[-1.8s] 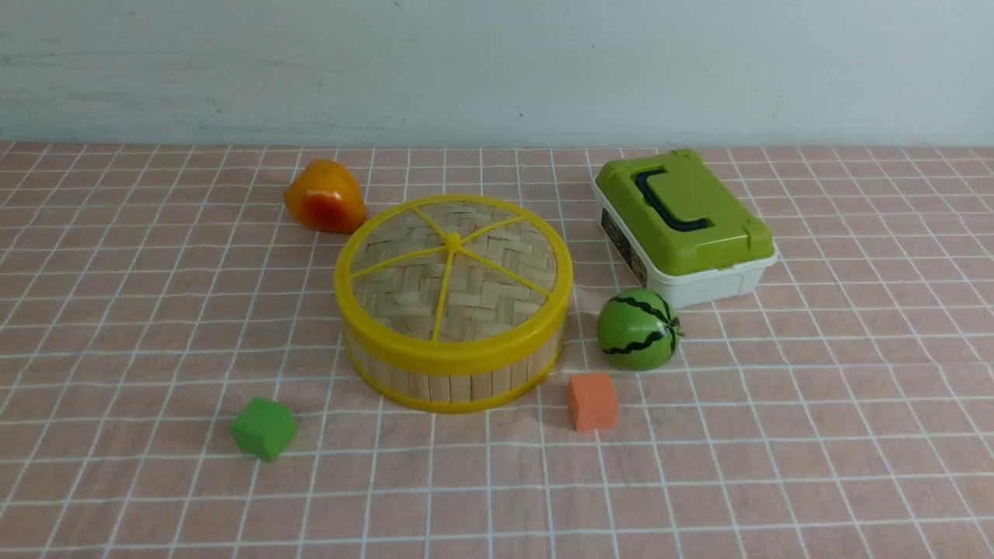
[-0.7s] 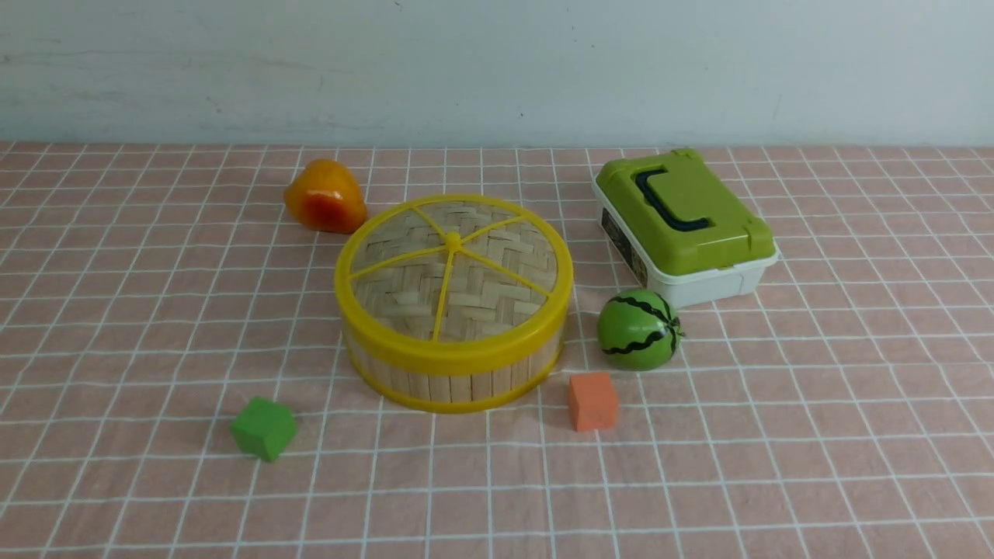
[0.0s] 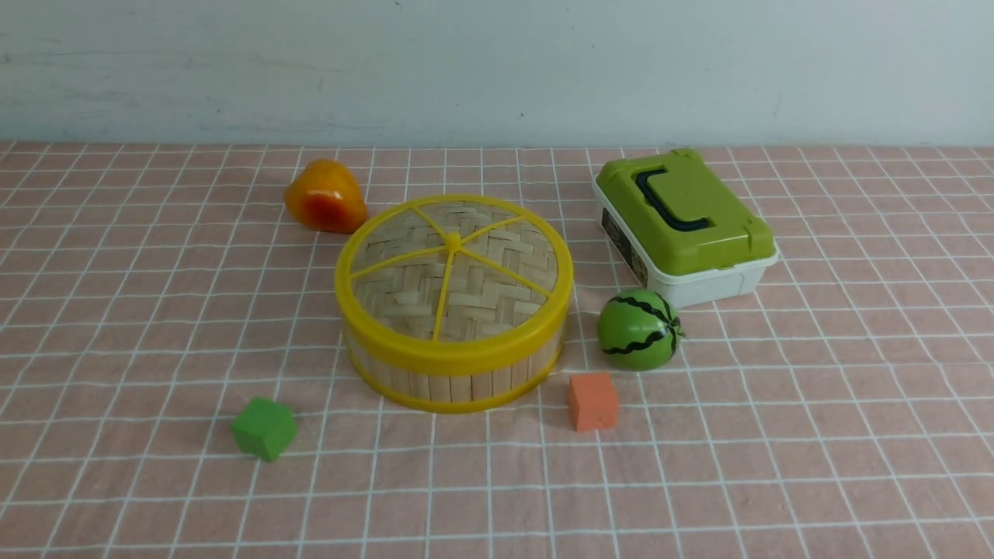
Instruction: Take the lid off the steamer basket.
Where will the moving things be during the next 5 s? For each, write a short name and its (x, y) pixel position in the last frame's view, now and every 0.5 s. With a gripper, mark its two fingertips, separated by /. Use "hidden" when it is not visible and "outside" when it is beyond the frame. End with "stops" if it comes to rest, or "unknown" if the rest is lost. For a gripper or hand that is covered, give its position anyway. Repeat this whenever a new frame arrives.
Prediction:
yellow-rimmed woven bamboo lid: (453, 278) (453, 278) (453, 278) (453, 278) (453, 278) (453, 278) (453, 278) (453, 278) (457, 264) (286, 47) (234, 118)
robot's left gripper: outside outside outside (4, 156)/(4, 156) (299, 229)/(299, 229) (446, 233)/(446, 233) (449, 222)/(490, 228) (458, 233)/(483, 238) (463, 214)/(476, 217) outside (115, 116)/(132, 116)

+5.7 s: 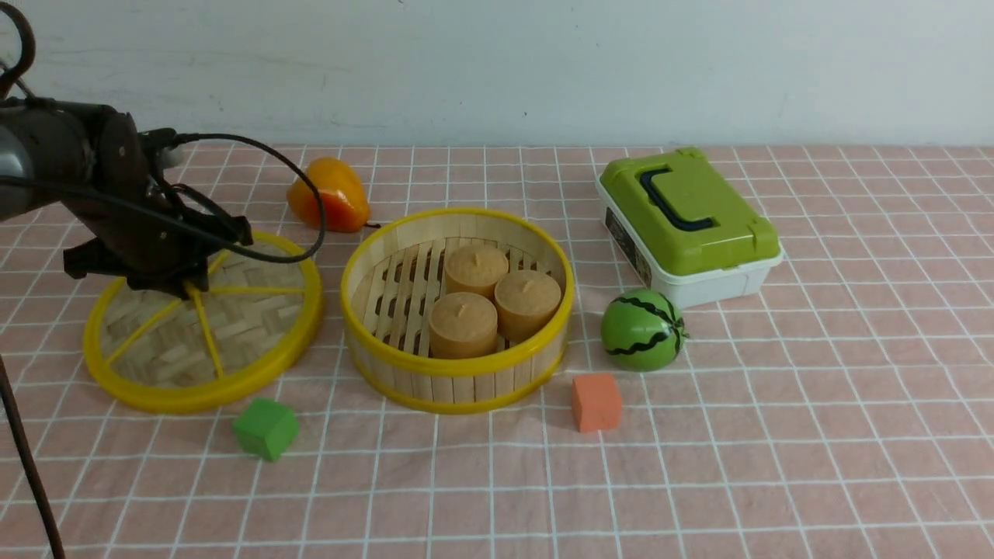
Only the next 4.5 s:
robot's left gripper: (196, 276)/(214, 272) (119, 98)/(122, 98) outside (112, 428)/(112, 428) outside outside stops

